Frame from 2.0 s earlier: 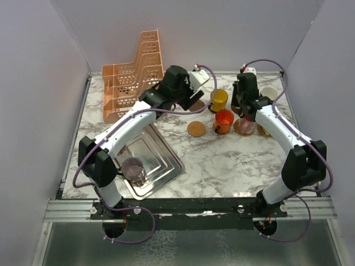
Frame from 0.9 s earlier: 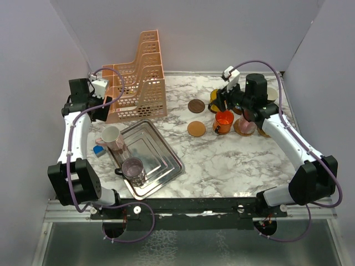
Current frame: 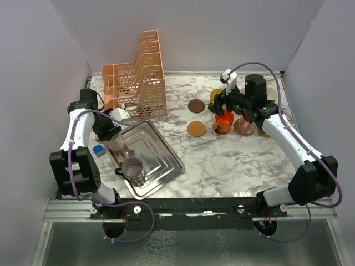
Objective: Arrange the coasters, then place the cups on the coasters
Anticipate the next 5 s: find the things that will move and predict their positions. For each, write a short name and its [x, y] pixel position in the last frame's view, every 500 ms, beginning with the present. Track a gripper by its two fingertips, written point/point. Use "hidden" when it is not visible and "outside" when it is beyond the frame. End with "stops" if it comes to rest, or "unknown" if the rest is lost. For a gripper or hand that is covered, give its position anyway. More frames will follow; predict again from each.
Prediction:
pale pink mug: [114, 140] [113, 142] [112, 144] [127, 135] [142, 126] [177, 110] [192, 101] [195, 99] [198, 98] [199, 98] [200, 100]
robot's left gripper: [107, 128]/[111, 139] [116, 128]/[119, 139] [116, 133]/[116, 138] [115, 133]/[115, 135] [137, 119]/[137, 120] [175, 99]/[176, 100] [184, 94]/[185, 94] [187, 94]/[188, 94] [189, 93]/[191, 93] [190, 93]/[192, 93] [195, 92]/[198, 93]
robot's right gripper: [210, 107]/[220, 96] [210, 107]/[220, 96] [209, 107]/[220, 96] [209, 107]/[220, 97] [209, 106]/[220, 96] [209, 96]/[220, 87] [210, 92]/[221, 86] [207, 93]/[215, 89] [203, 93]/[209, 90] [206, 92]/[209, 91] [208, 94]/[211, 93]

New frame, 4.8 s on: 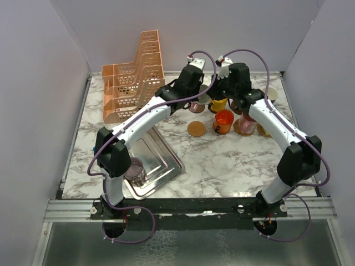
robot's left gripper: [192, 92]/[195, 92] [200, 89]/[206, 91] [186, 84]/[197, 91] [174, 84]/[188, 93] [169, 81]/[187, 93] [167, 81]/[185, 93] stops

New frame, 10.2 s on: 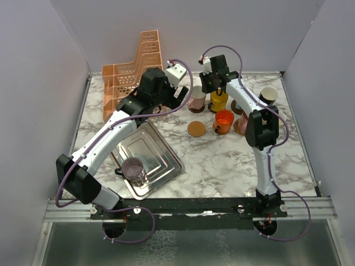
purple mug with black handle: [133, 170] [133, 170] [133, 170] [133, 170] [133, 170] [133, 170] [136, 167] [140, 163] [148, 157] [174, 131] [189, 126]
robot's left gripper: [163, 86]/[181, 98] [163, 86]/[180, 98] [163, 86]/[180, 98] [161, 86]/[177, 99] [146, 109]/[157, 127] [137, 141]/[139, 159] [135, 152]/[136, 166] [136, 157]/[136, 161] [148, 146]/[148, 147] [175, 119]/[175, 120] [189, 116]/[189, 116]
robot's right gripper: [202, 91]/[204, 90] [201, 91]/[204, 90] [201, 92]/[205, 90] [200, 87]/[208, 83] [206, 85]/[220, 76] [204, 101]/[216, 90] [204, 100]/[216, 89] [204, 100]/[216, 89] [208, 102]/[220, 91] [231, 97]/[246, 90] [236, 100]/[251, 94]

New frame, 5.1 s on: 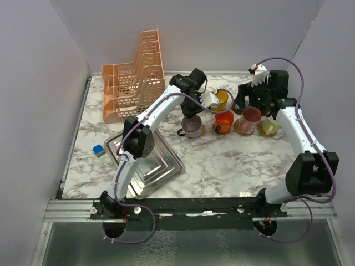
robot's left gripper: [189, 117]/[190, 118] [191, 116]/[191, 116] [192, 115]/[193, 116] [193, 117]/[194, 118] [194, 116]/[194, 118] [194, 114]/[195, 117] [195, 106]/[196, 111] [182, 80]/[190, 96] [139, 61]/[158, 73] [105, 70]/[128, 74] [98, 92]/[122, 97]
robot's right gripper: [235, 100]/[251, 94] [235, 100]/[250, 94] [234, 101]/[249, 94] [235, 101]/[250, 94] [236, 100]/[252, 94] [237, 100]/[252, 94] [240, 99]/[256, 94] [245, 89]/[264, 83] [246, 79]/[267, 72] [249, 78]/[271, 73] [254, 98]/[277, 92]

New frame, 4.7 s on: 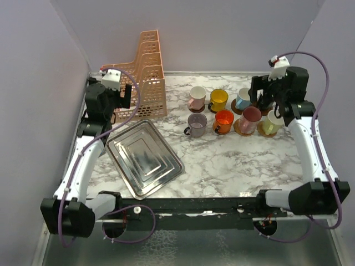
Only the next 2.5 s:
robot's left gripper: [103, 88]/[126, 92] [101, 92]/[125, 98] [101, 95]/[124, 100] stops
robot's right gripper: [250, 91]/[272, 87] [256, 100]/[281, 94] [250, 104]/[273, 97] [251, 107]/[275, 99] stops

